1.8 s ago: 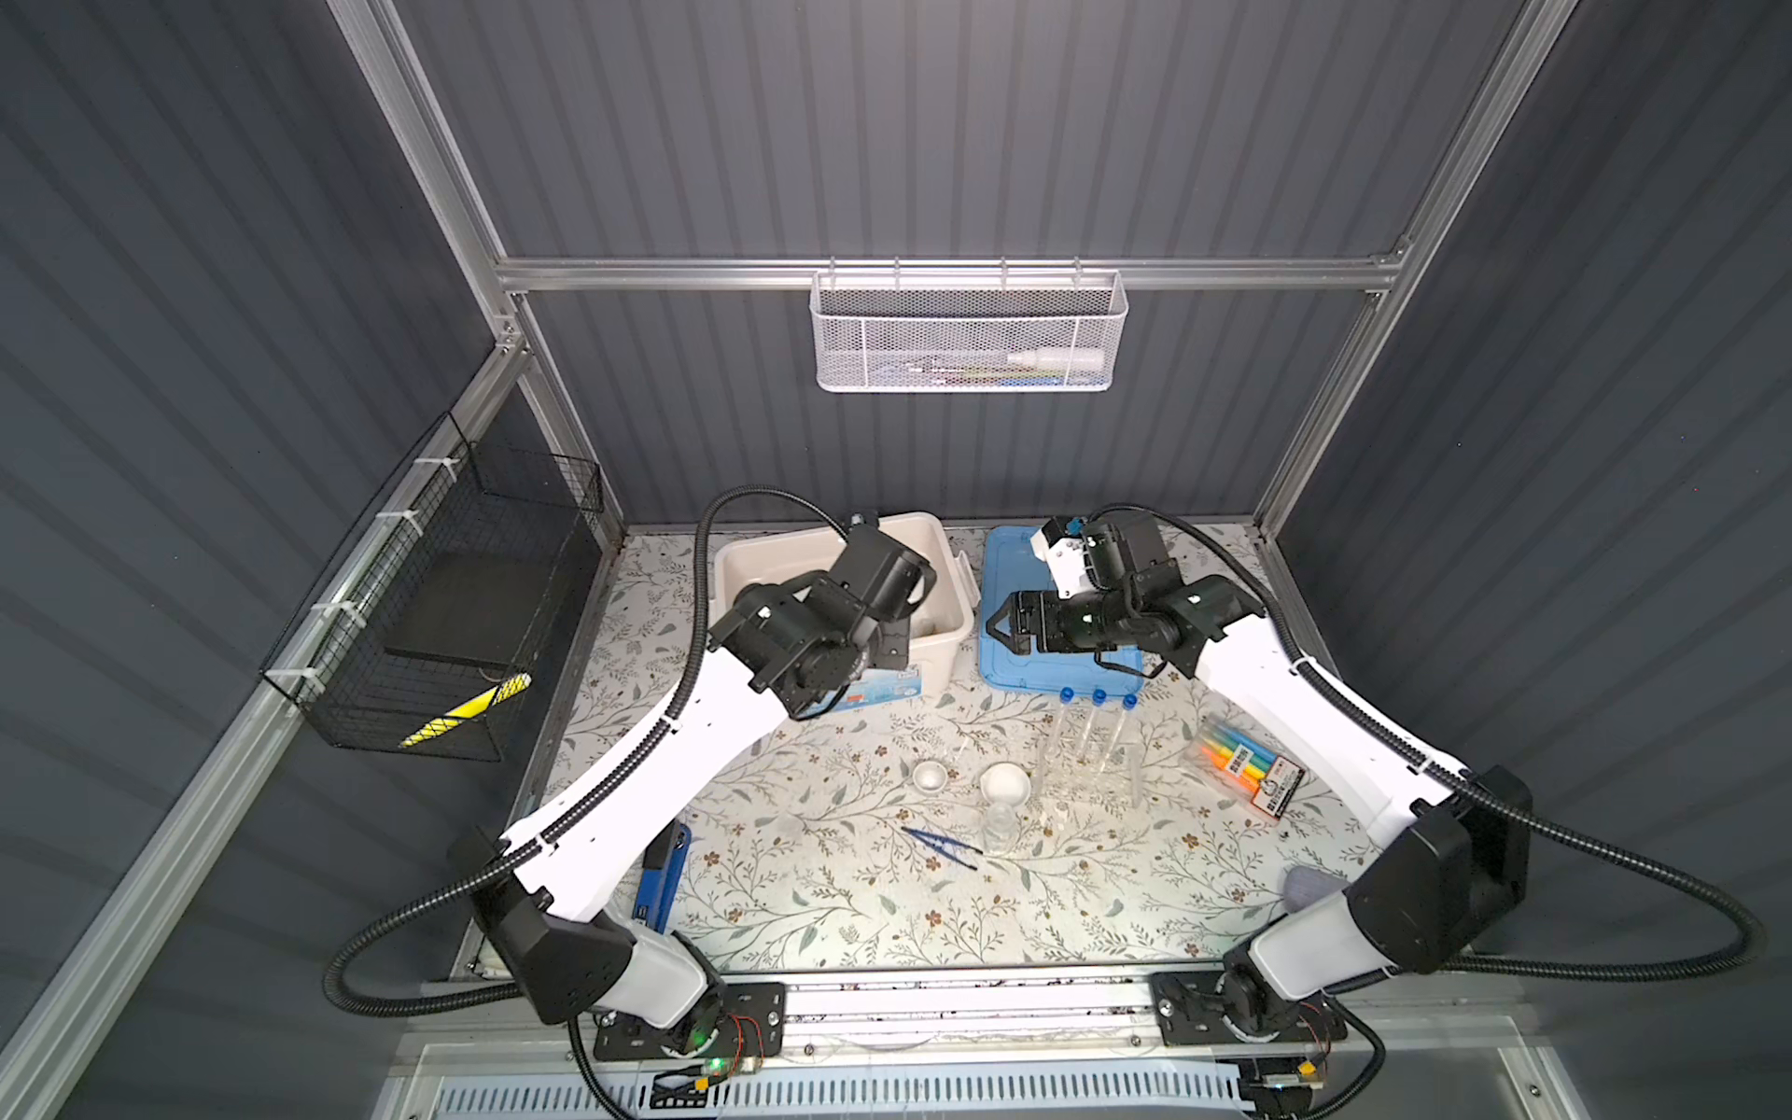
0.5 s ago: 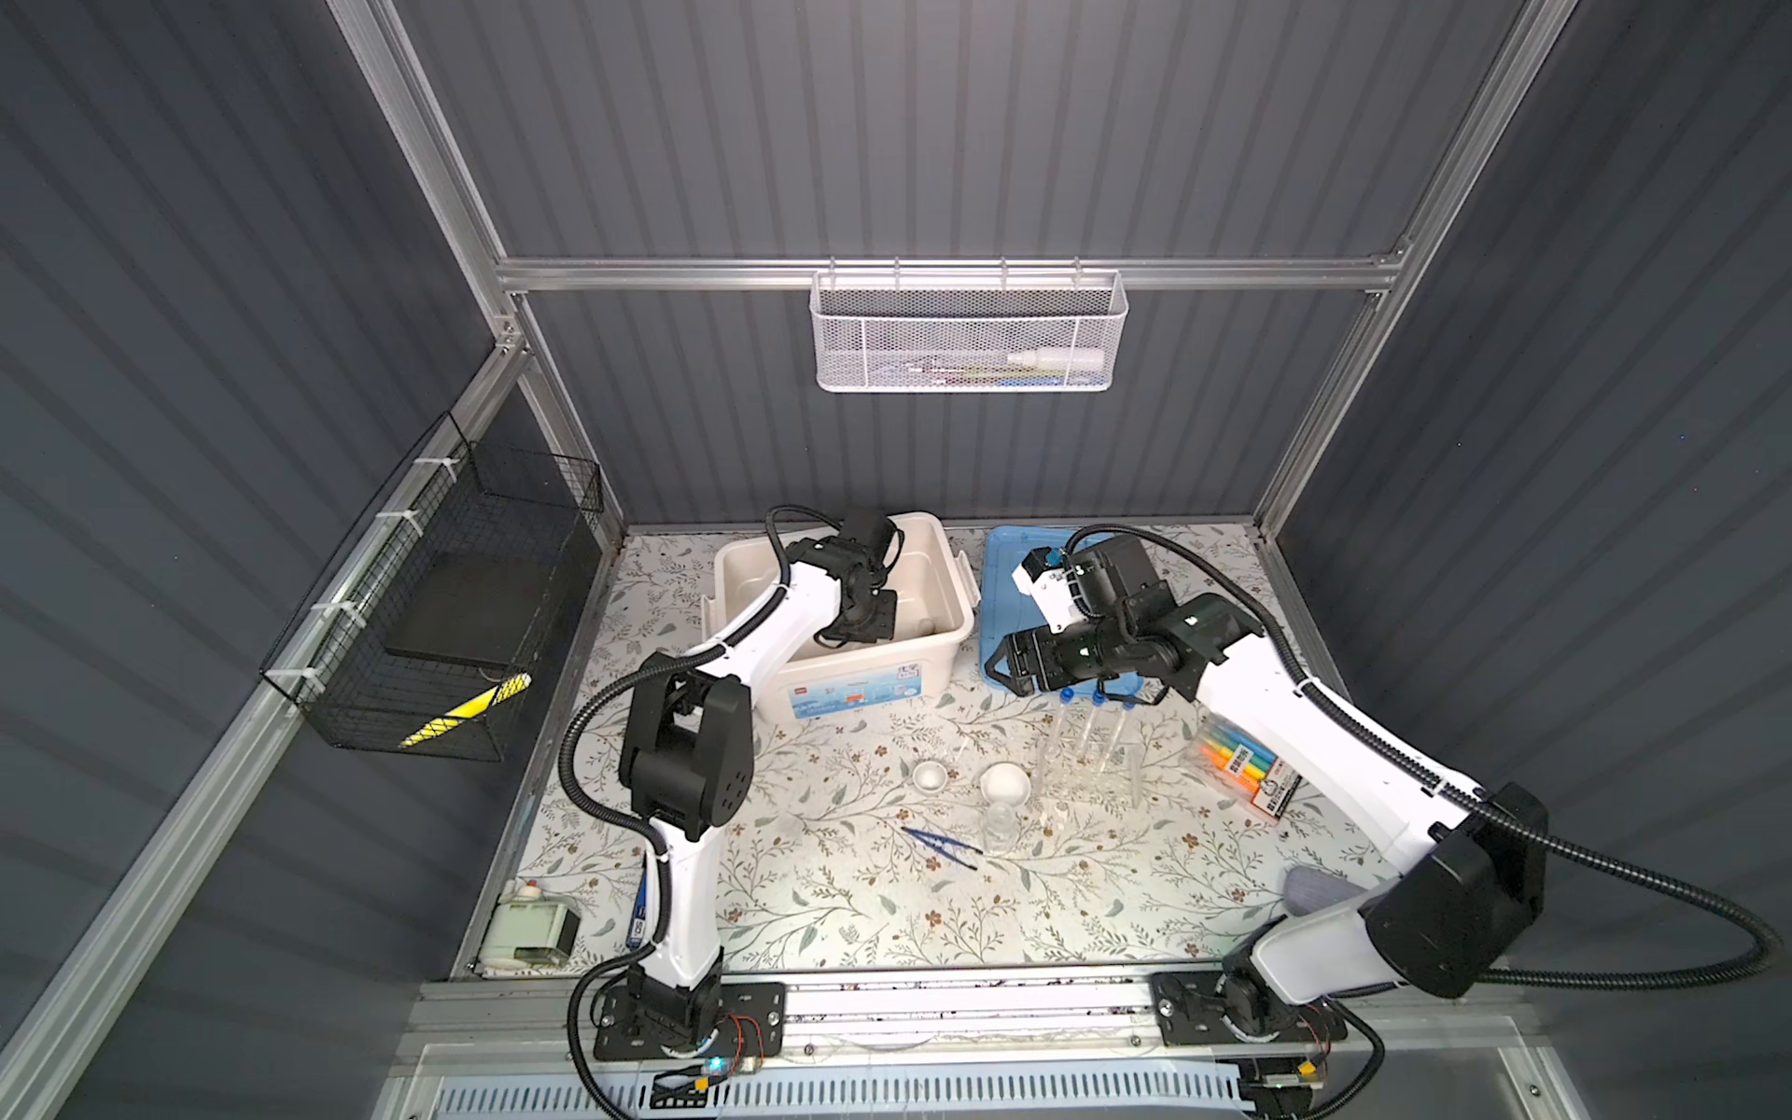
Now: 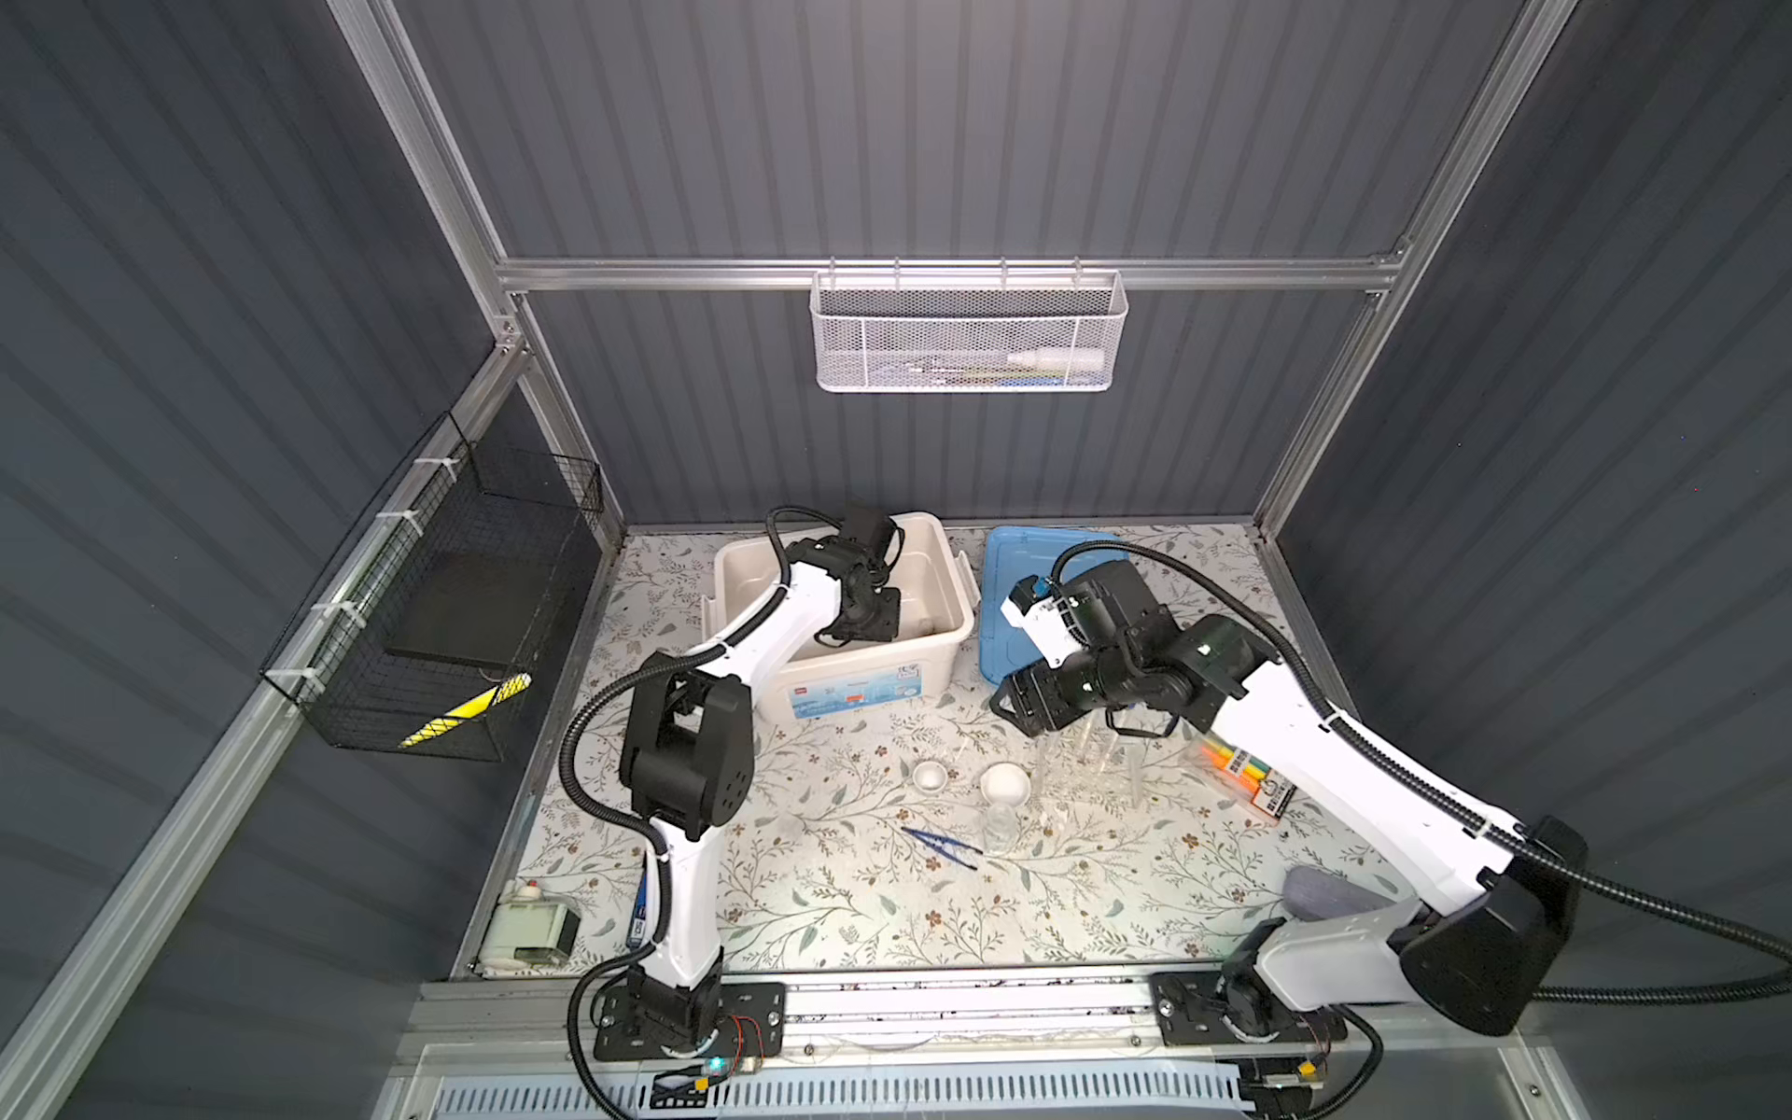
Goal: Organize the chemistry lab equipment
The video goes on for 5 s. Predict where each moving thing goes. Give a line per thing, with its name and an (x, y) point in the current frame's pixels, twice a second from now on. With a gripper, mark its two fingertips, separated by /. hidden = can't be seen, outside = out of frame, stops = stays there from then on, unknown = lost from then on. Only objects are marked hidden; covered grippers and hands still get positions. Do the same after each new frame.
clear glass beaker: (1000, 826) (1000, 826) hidden hidden hidden hidden hidden hidden hidden (935, 655) (927, 622)
robot's left gripper: (862, 628)/(886, 629) (835, 596)/(900, 595) (797, 591)/(870, 583) (777, 620)/(851, 609) (775, 626)/(849, 615) (772, 630)/(846, 619) (766, 637)/(842, 626) (757, 657)/(832, 644) (756, 671)/(833, 659) (769, 685)/(848, 680) (783, 702)/(861, 701)
robot's right gripper: (993, 707)/(1037, 683) (997, 801)/(1037, 765) (993, 832)/(1025, 801) (989, 834)/(1013, 808) (989, 836)/(1008, 815) (987, 829)/(1005, 809) (975, 809)/(993, 789) (960, 776)/(979, 757) (944, 711)/(965, 695) (935, 641)/(958, 628) (923, 604)/(945, 593)

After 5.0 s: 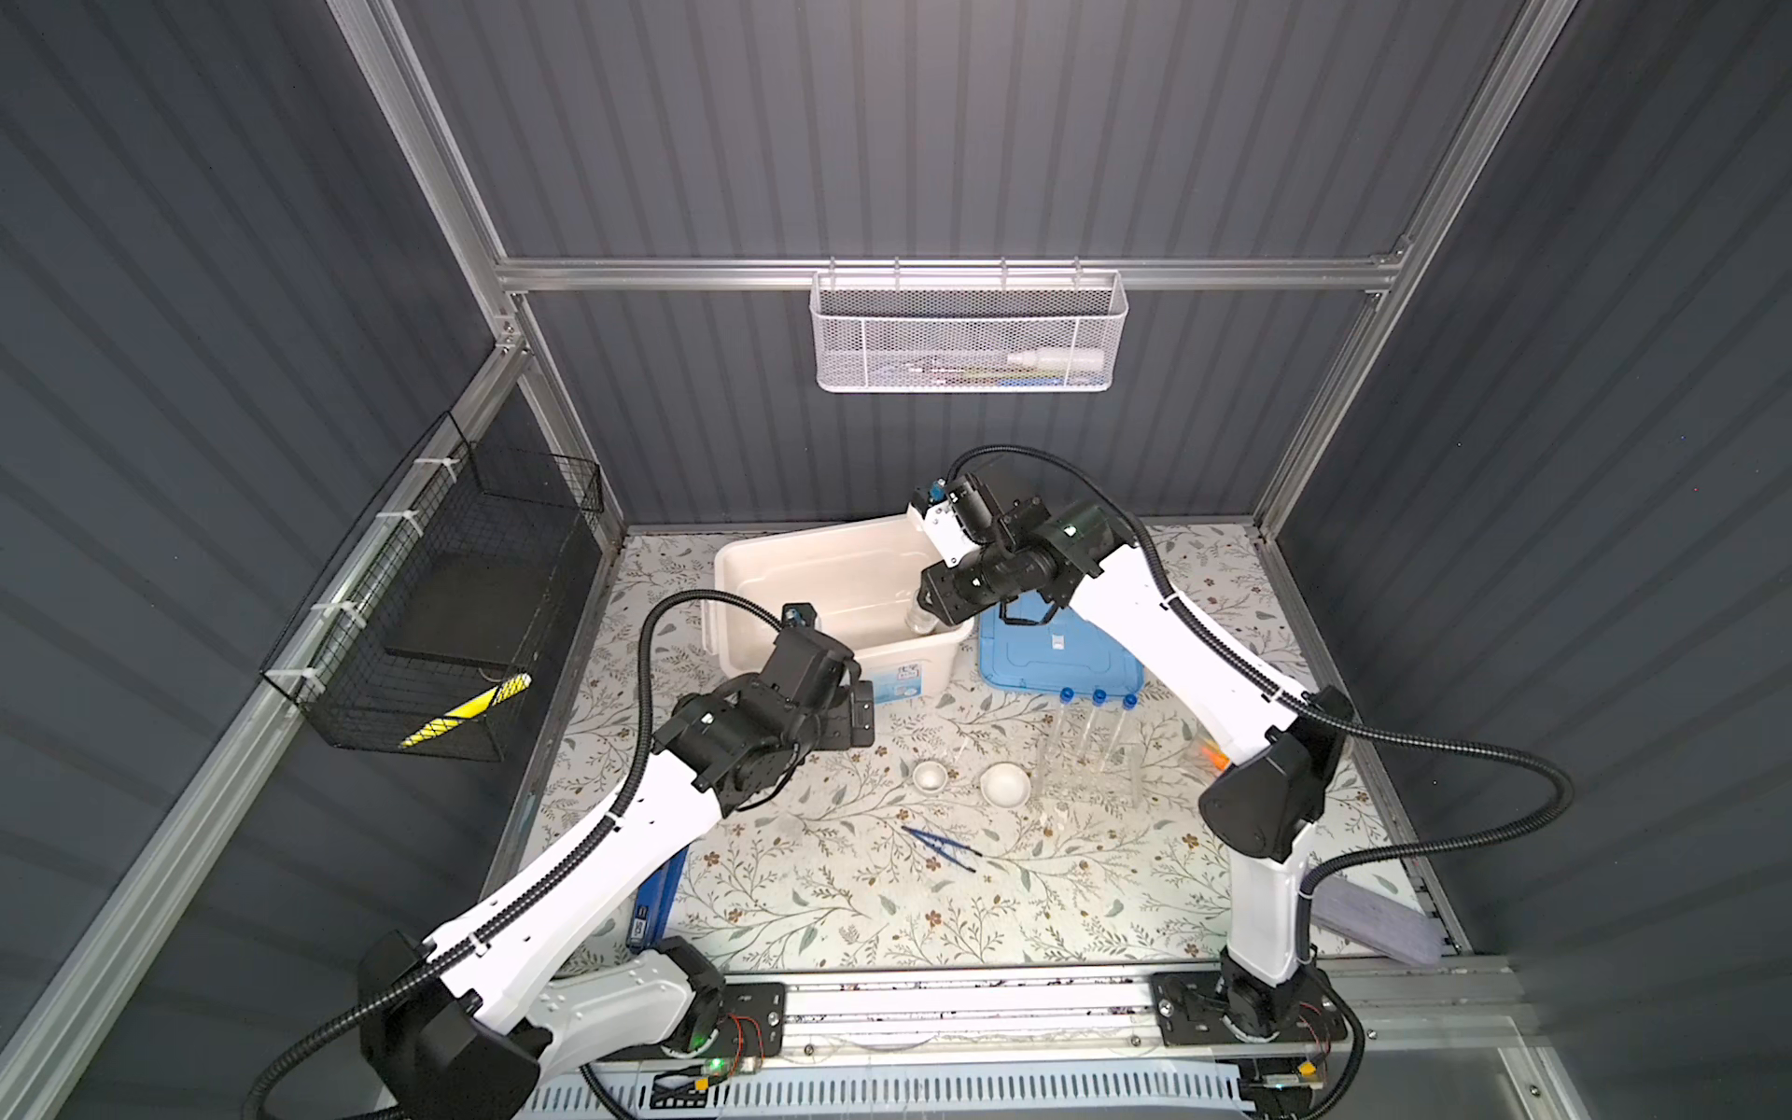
robot's left gripper: (785, 703)/(863, 702) (829, 719)/(907, 729) (837, 737)/(914, 747) (846, 746)/(922, 758) (850, 749)/(926, 760) (857, 756)/(932, 769) (867, 761)/(941, 777) (886, 768)/(959, 787) (893, 773)/(965, 789) stops
robot's right gripper: (921, 603)/(943, 592) (905, 603)/(926, 593) (897, 615)/(917, 605) (890, 622)/(910, 613) (889, 627)/(910, 619) (882, 631)/(902, 625) stops

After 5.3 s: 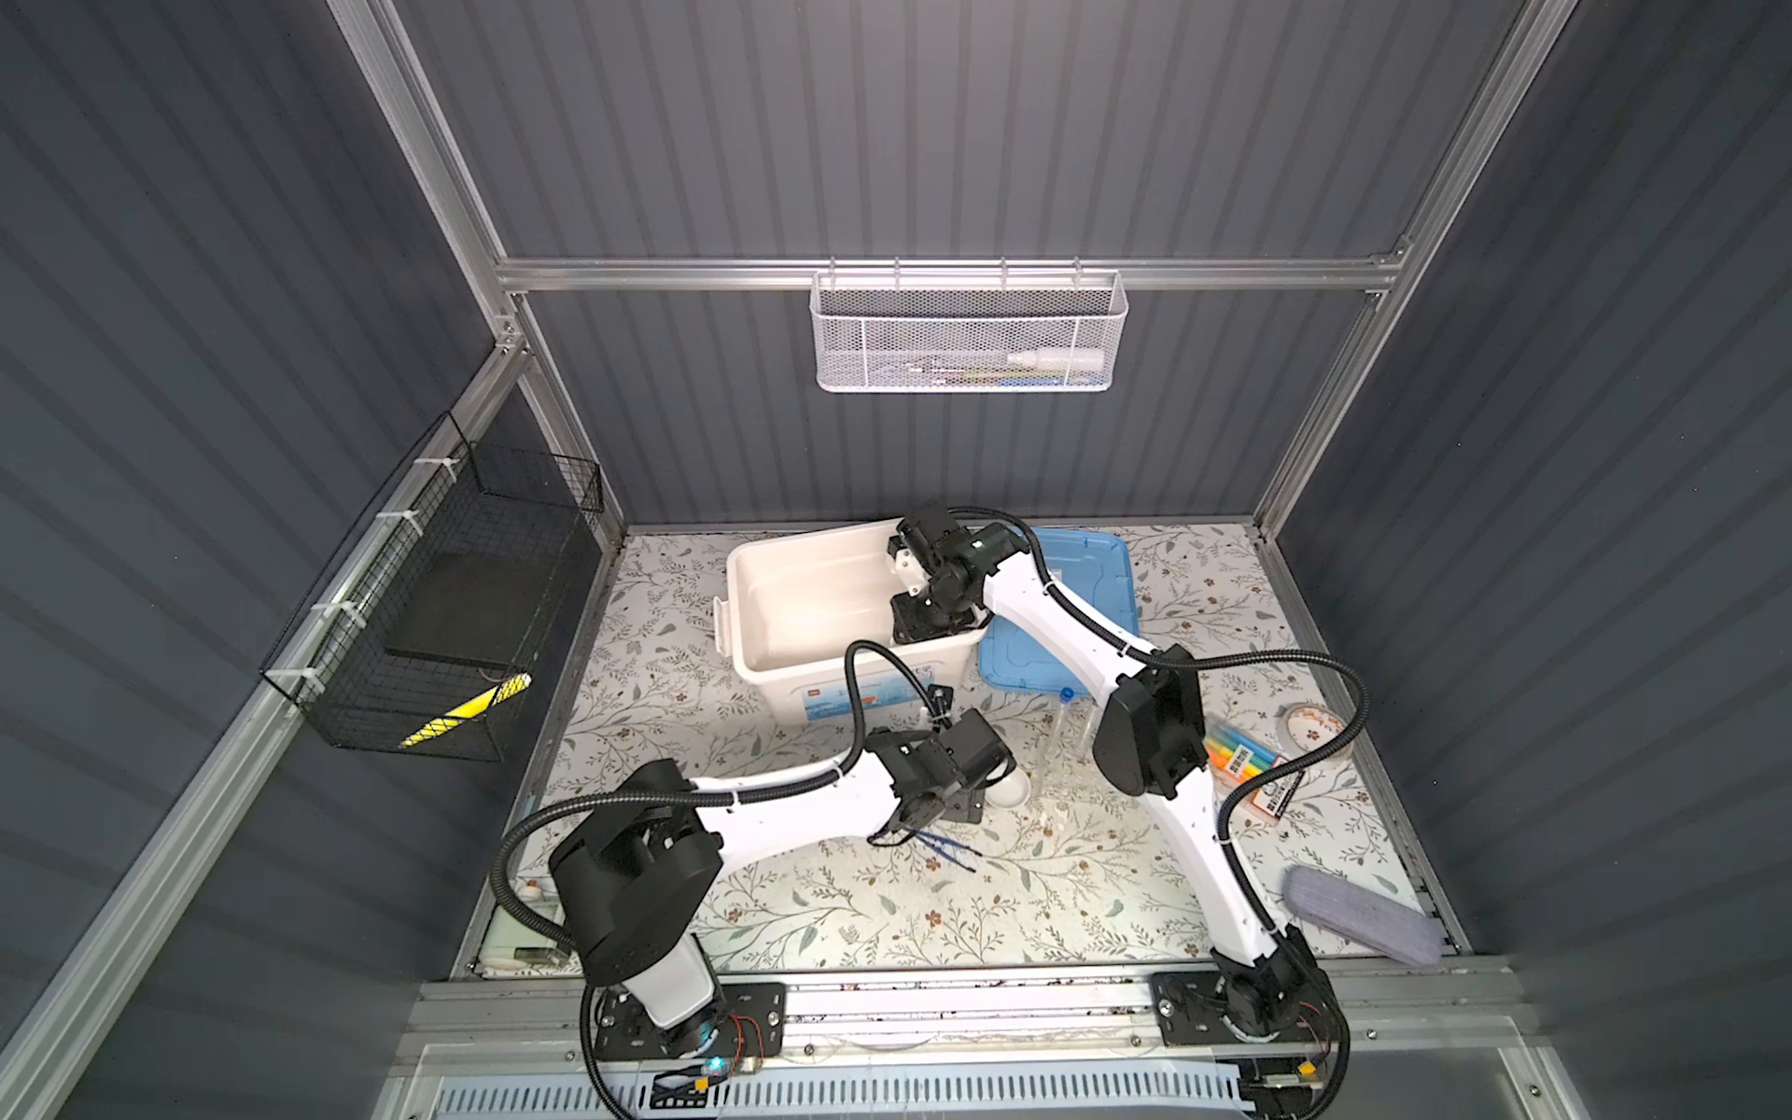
robot's left gripper: (900, 775)/(965, 786) (893, 737)/(963, 747) (898, 751)/(966, 763) (906, 764)/(971, 777) (908, 772)/(968, 783) (906, 776)/(958, 783) (913, 778)/(953, 783) (916, 777)/(948, 781) (917, 774)/(949, 779) (922, 718)/(957, 723) (872, 643)/(908, 646)
robot's right gripper: (897, 640)/(917, 634) (915, 645)/(936, 638) (914, 647)/(935, 641) (913, 651)/(933, 644) (904, 649)/(935, 640) (899, 607)/(938, 598) (915, 590)/(956, 582) (934, 587)/(977, 581) (951, 593)/(994, 588) (970, 592)/(1014, 588) (976, 598)/(1021, 594)

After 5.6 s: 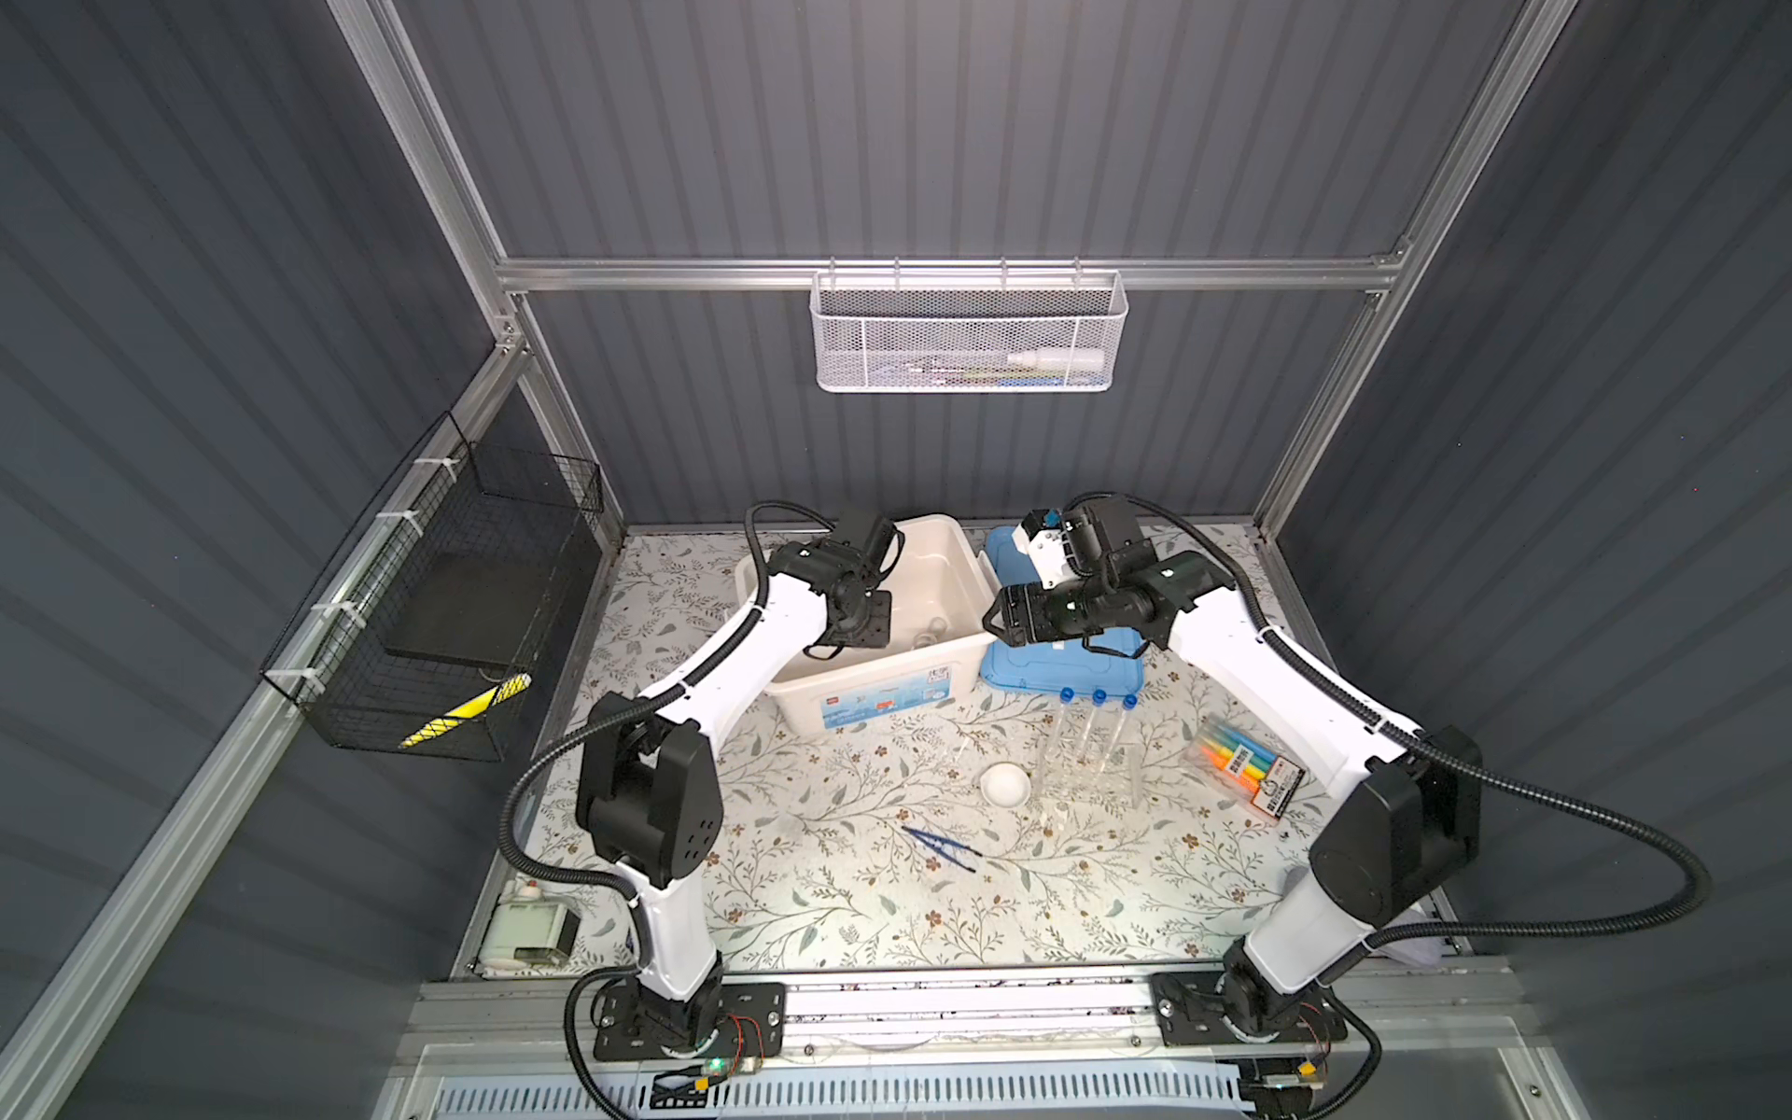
robot's left gripper: (840, 629)/(872, 630) (852, 637)/(882, 638) (852, 639)/(892, 641) (838, 596)/(903, 598) (879, 605)/(952, 630) (935, 708)/(995, 761) (980, 749)/(1026, 810) (992, 759)/(1032, 821) (984, 757)/(1024, 813) stops
robot's right gripper: (985, 624)/(1029, 618) (992, 638)/(1038, 631) (996, 638)/(1043, 630) (1012, 635)/(1062, 628) (1029, 629)/(1092, 621) (1074, 619)/(1140, 616) (1134, 617)/(1203, 624) (1152, 628)/(1221, 637) (1158, 636)/(1228, 646) stops

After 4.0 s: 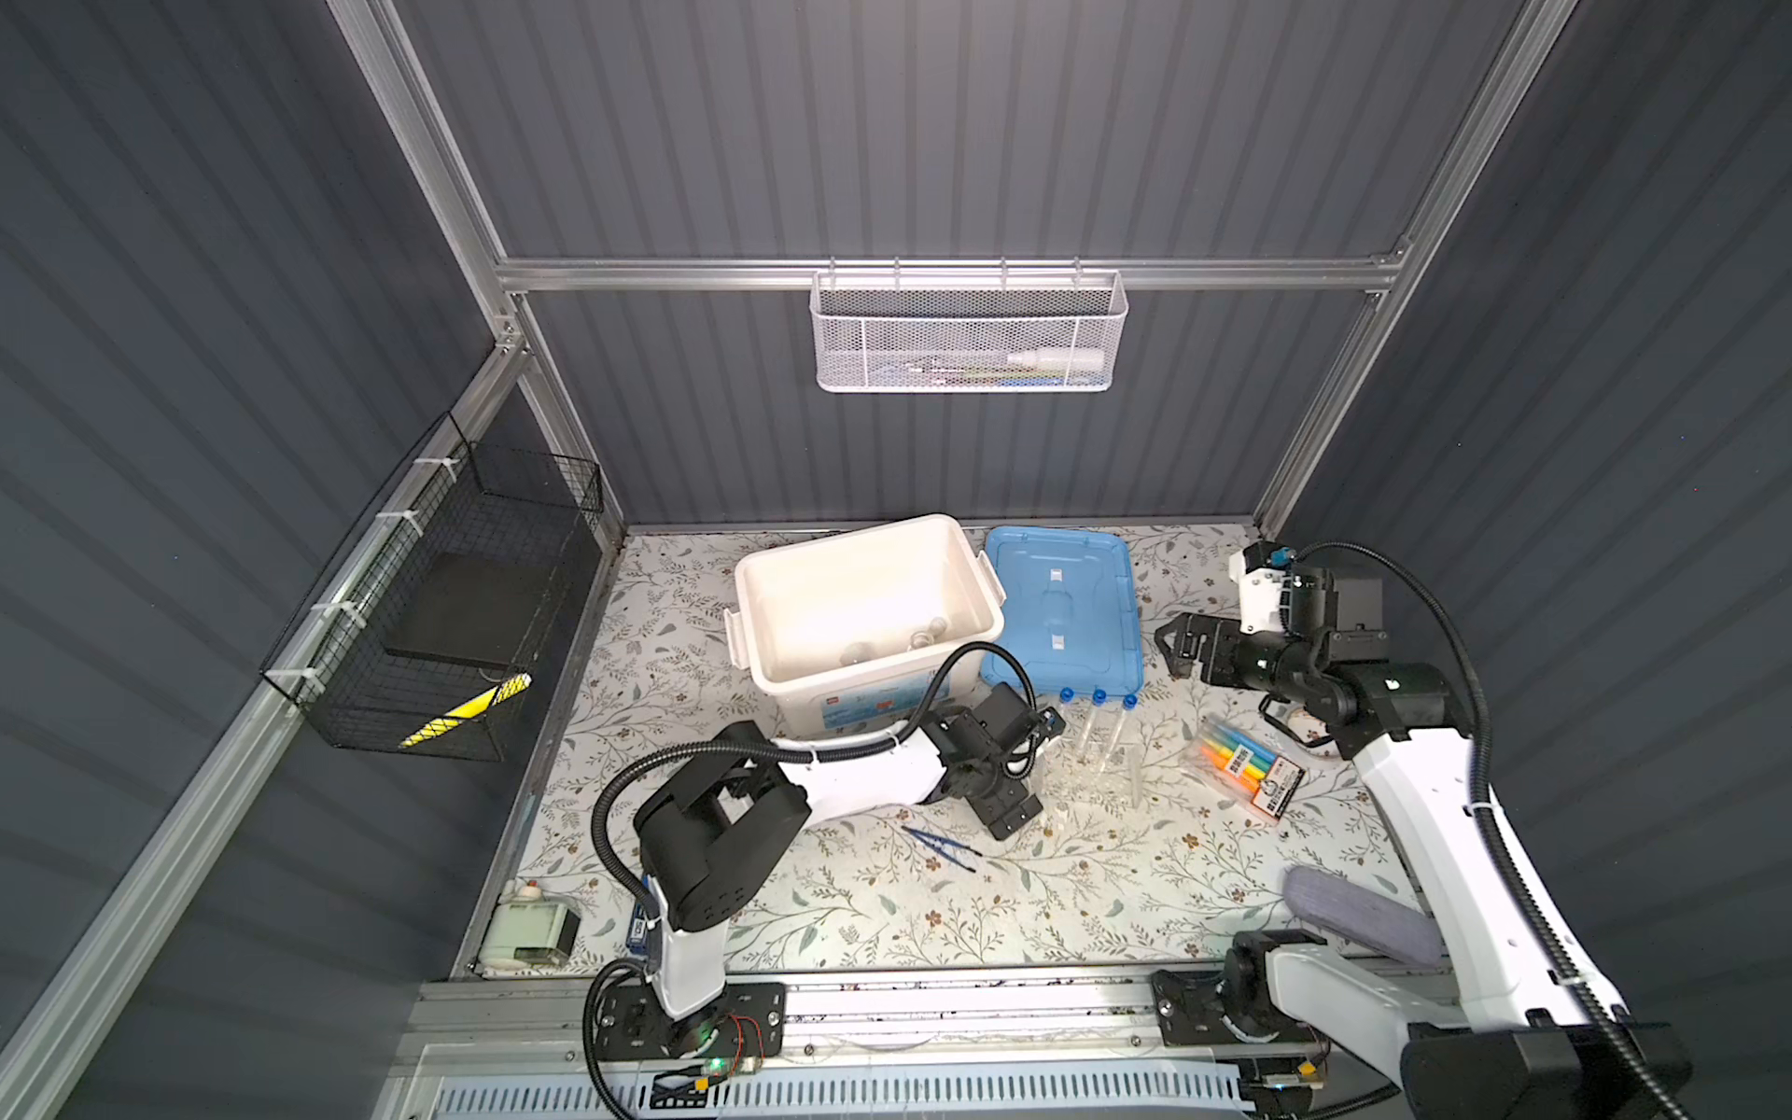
robot's left gripper: (984, 757)/(1024, 813) (987, 758)/(1023, 809) (985, 767)/(1016, 811) (960, 767)/(993, 808) (969, 758)/(1007, 804) (981, 757)/(1018, 805) (986, 761)/(1021, 806) (990, 767)/(1018, 803) (977, 768)/(1006, 804) (974, 711)/(1009, 747) (903, 619)/(946, 648)

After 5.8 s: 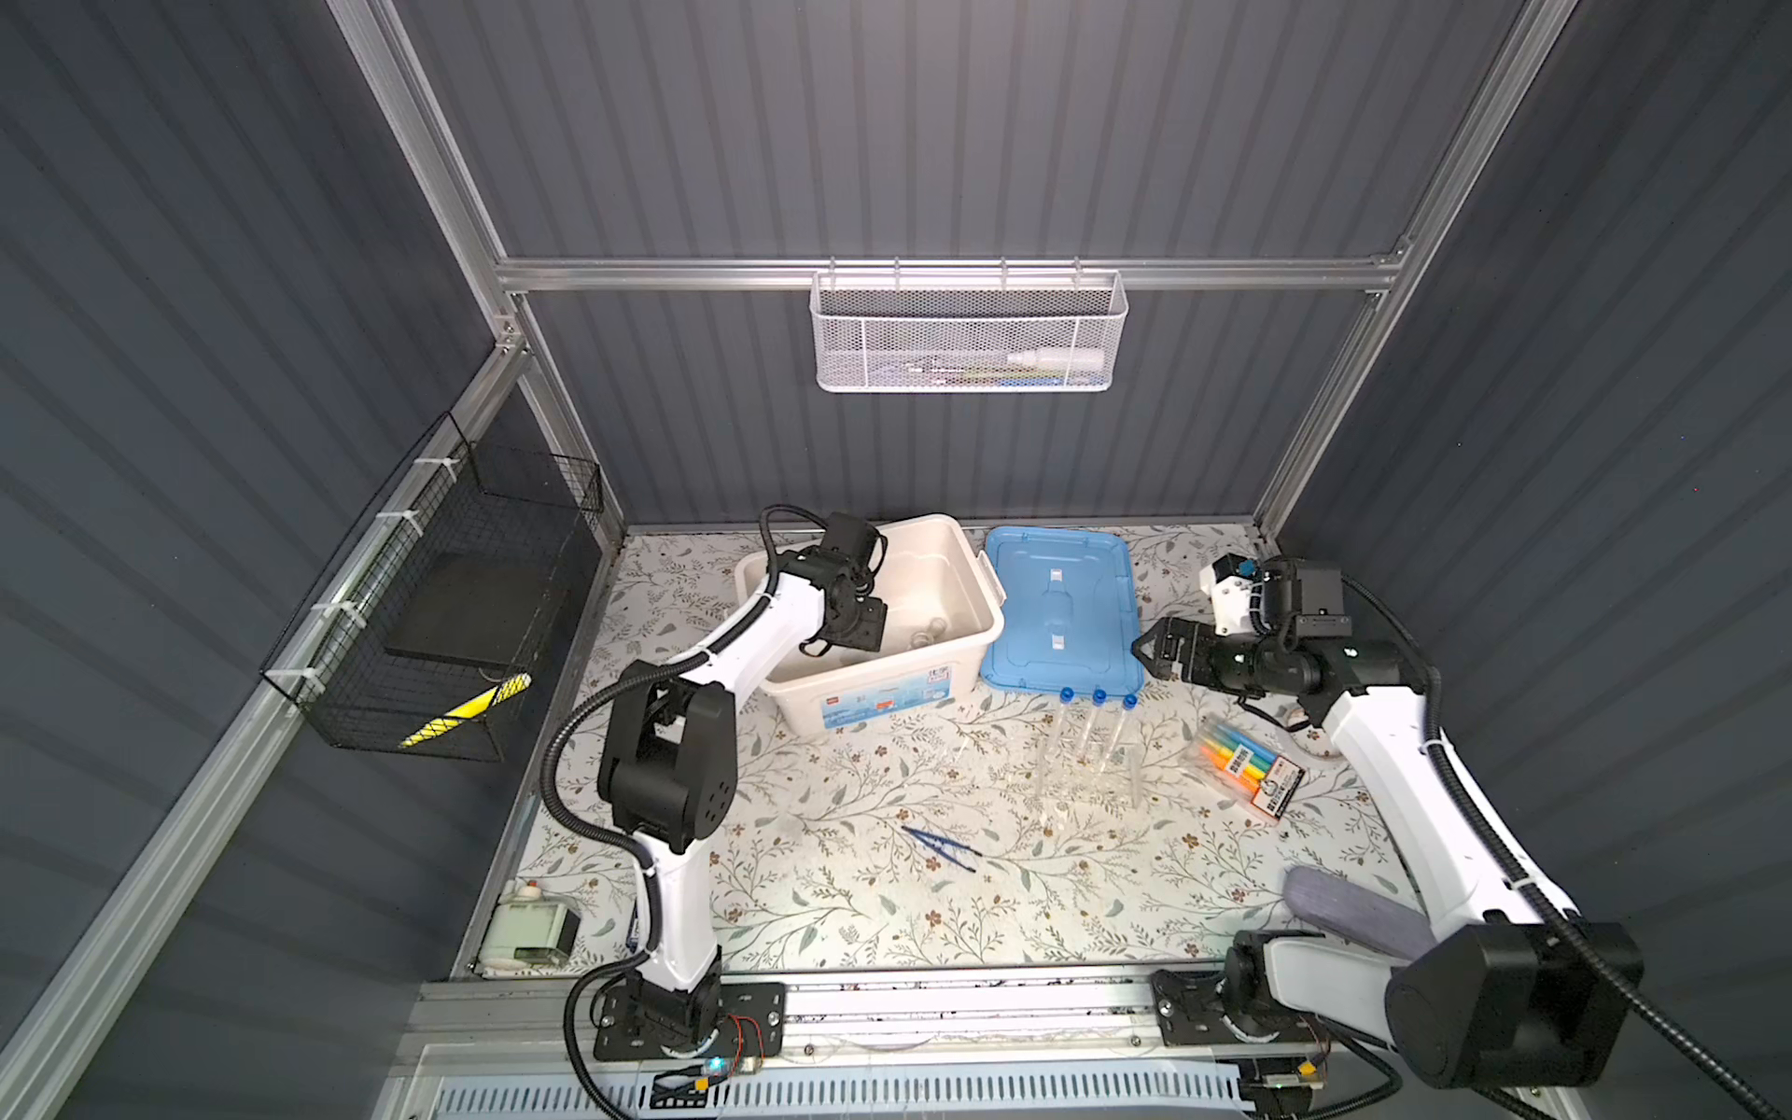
robot's left gripper: (829, 628)/(872, 635) (839, 619)/(879, 623) (836, 623)/(888, 629) (851, 552)/(919, 571) (904, 668)/(961, 727) (917, 814)/(953, 878) (919, 820)/(944, 879) (920, 821)/(935, 869) (936, 838)/(943, 873) (948, 836)/(953, 850) (954, 830)/(956, 834)

